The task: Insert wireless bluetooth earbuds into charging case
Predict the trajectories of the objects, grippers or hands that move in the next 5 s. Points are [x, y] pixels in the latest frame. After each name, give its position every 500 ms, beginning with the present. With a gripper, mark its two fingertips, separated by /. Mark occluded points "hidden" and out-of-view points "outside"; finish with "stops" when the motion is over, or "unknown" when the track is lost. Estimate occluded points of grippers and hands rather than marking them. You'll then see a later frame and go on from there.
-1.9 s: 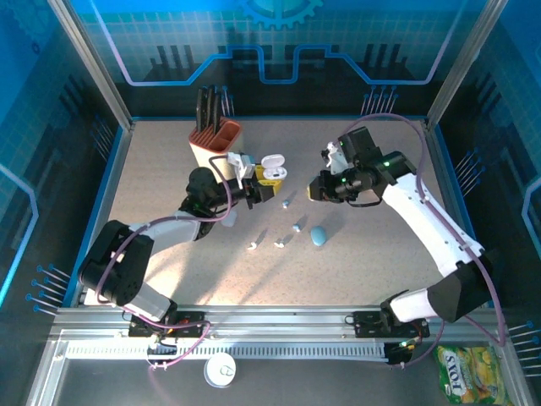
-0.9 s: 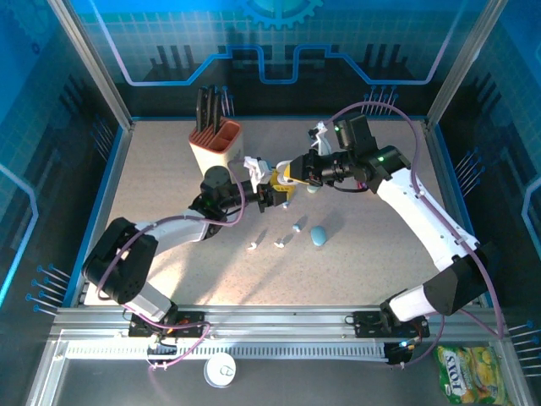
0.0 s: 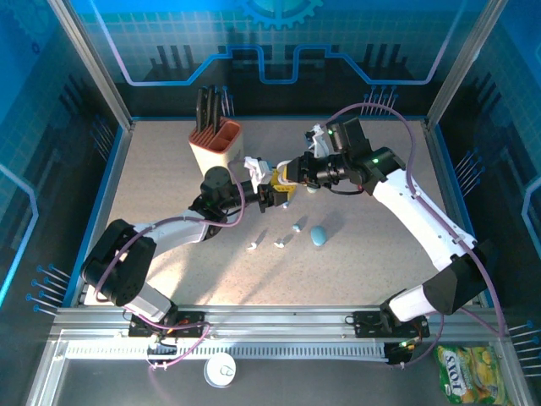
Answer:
white oval charging case: [287, 173] [287, 173] [287, 176] [284, 175] [284, 174] [285, 175] [285, 170] [284, 165] [309, 170] [337, 197] [345, 207]
robot's left gripper: [291, 174]/[295, 184] [291, 174]/[295, 183] [288, 177]/[292, 187] [285, 176]/[290, 186] [285, 174]/[290, 184] [286, 172]/[291, 182] [286, 166]/[291, 175] [288, 160]/[293, 170] [277, 164]/[290, 188] [244, 179]/[266, 195] [226, 191]/[252, 201]
robot's right gripper: [285, 174]/[289, 177] [286, 173]/[294, 177] [286, 150]/[291, 152] [293, 157]/[300, 160] [295, 148]/[302, 151] [283, 160]/[289, 161] [292, 159]/[302, 166] [288, 160]/[291, 166] [312, 162]/[315, 167] [343, 192]/[347, 197] [351, 212]/[354, 216]

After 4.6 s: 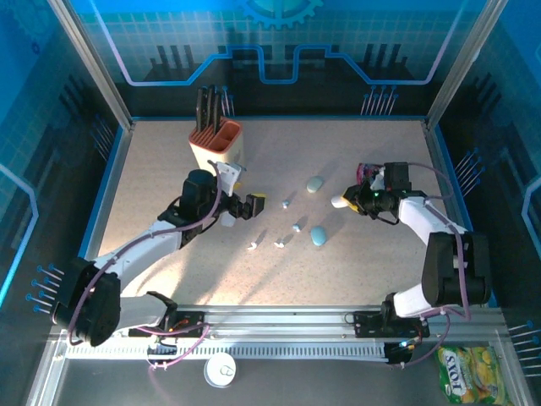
white oval charging case: [341, 201] [345, 207] [350, 214] [353, 217] stops
white rectangular charging case: [228, 217] [228, 217] [228, 217] [228, 217] hidden hidden [265, 205] [275, 207] [276, 207] [304, 173] [315, 152]
robot's left gripper: [241, 180]/[263, 195] [224, 194]/[250, 203] [219, 206]/[243, 213] [220, 216]/[237, 222] [220, 219]/[231, 222] [229, 210]/[239, 215] [262, 205]/[268, 215] [273, 204]/[277, 215] [273, 203]/[278, 215] [272, 180]/[286, 205] [285, 163]/[290, 182]
robot's right gripper: [345, 197]/[348, 202] [352, 210]/[356, 217] [359, 202]/[372, 215] [357, 202]/[372, 214] [354, 203]/[369, 214] [322, 184]/[339, 189] [299, 193]/[315, 195] [283, 203]/[295, 206] [279, 206]/[284, 207] [304, 175]/[307, 176] [327, 148]/[329, 148]

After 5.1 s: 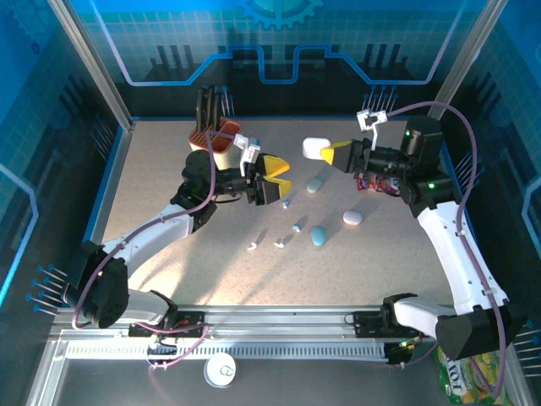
white rectangular charging case: [316, 149] [307, 157] [298, 164] [290, 171] [284, 177] [278, 182] [252, 176] [232, 170] stops
robot's left gripper: [288, 164]/[292, 182] [297, 170]/[295, 183] [297, 170]/[296, 181] [297, 173]/[296, 177] [293, 176]/[294, 182] [285, 188]/[286, 194] [245, 180]/[248, 184] [235, 174]/[238, 178] stops
robot's right gripper: [324, 151]/[325, 150] [303, 168]/[303, 166] [302, 170]/[303, 168] [302, 172]/[302, 170] [297, 162]/[304, 157] [303, 157]/[315, 152] [296, 188]/[311, 190] [281, 234]/[294, 237] [279, 241]/[290, 244] [281, 245]/[288, 246] [282, 238]/[286, 238]

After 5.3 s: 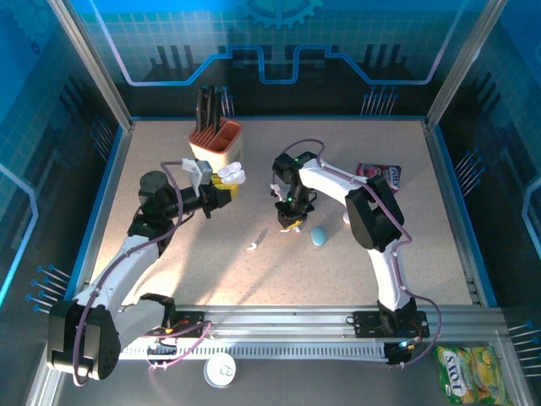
white rectangular charging case: [232, 174] [232, 176] [232, 177] [232, 178] [237, 182] [241, 185] [243, 187] [243, 187] [246, 188] [254, 191] [262, 194]
white stemmed earbud: [285, 230] [291, 226] [296, 223] [302, 219] [302, 219] [302, 220] [302, 220] [303, 220] [299, 215] [290, 204] [281, 194]
robot's left gripper: [234, 179]/[237, 183] [234, 181]/[237, 185] [235, 182]/[238, 187] [235, 183]/[237, 187] [238, 186]/[240, 190] [245, 191]/[247, 195] [246, 191]/[248, 196] [246, 191]/[248, 196] [250, 194]/[251, 199] [260, 196]/[262, 201] [266, 199]/[267, 203]
robot's right gripper: [287, 228]/[291, 227] [295, 223]/[299, 220] [303, 219]/[307, 216] [299, 214]/[312, 208] [306, 216]/[316, 220] [305, 219]/[312, 222] [302, 215]/[308, 218] [303, 216]/[307, 218] [306, 204]/[311, 205] [301, 187]/[305, 185] [285, 185]/[289, 181]

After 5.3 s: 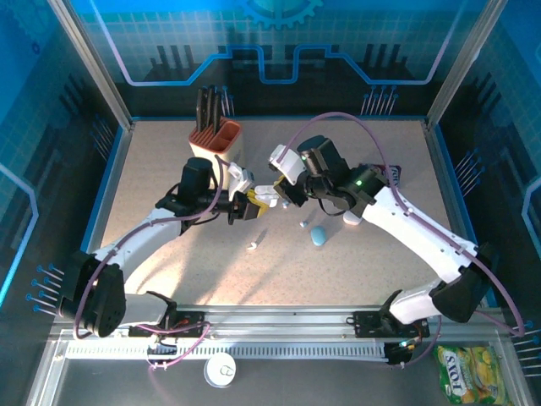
white rectangular charging case: [266, 196] [266, 196] [266, 196] [266, 196] [253, 189] [233, 178] [224, 175] stops
white stemmed earbud: [276, 188] [274, 191] [273, 194] [272, 197] [258, 189] [239, 179] [230, 175] [228, 175] [230, 176] stops
white stemmed earbud: [252, 246] [252, 246] [252, 246] [252, 246] [252, 246] [252, 246] [252, 246] [259, 242] [276, 232] [285, 226] [281, 226]
robot's left gripper: [266, 201]/[268, 205] [267, 201]/[268, 205] [267, 201]/[268, 206] [267, 202]/[268, 206] [257, 195]/[258, 199] [234, 183]/[237, 187] [223, 177]/[227, 181] [223, 179]/[227, 183] [224, 181]/[228, 185] stops
robot's right gripper: [278, 184]/[281, 179] [274, 188]/[277, 183] [274, 193]/[278, 187] [270, 201]/[278, 188] [297, 178]/[313, 174] [267, 222]/[281, 220] [251, 246]/[261, 242] [257, 244]/[263, 242] [282, 230]/[287, 229] [282, 225]/[290, 223] [276, 226]/[286, 224]

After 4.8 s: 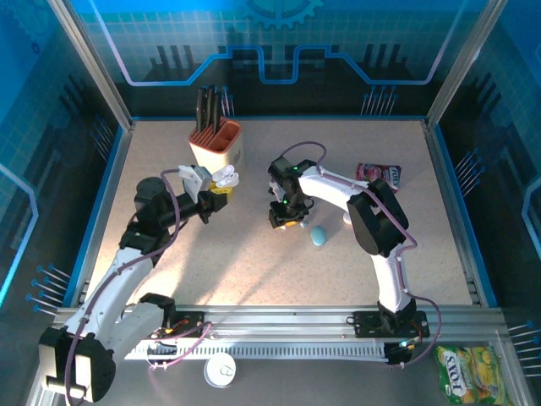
white stemmed earbud: [282, 227] [279, 225] [277, 228] [276, 232] [281, 240] [283, 246] [285, 246] [285, 244] [282, 238] stops
robot's right gripper: [276, 226]/[287, 225] [273, 223]/[283, 222] [261, 219]/[270, 218] [262, 231]/[271, 228] [275, 242]/[284, 239] [278, 238]/[289, 236] [285, 242]/[294, 243] [284, 243]/[290, 244] [279, 231]/[285, 230] [280, 234]/[292, 231] [281, 236]/[295, 230]

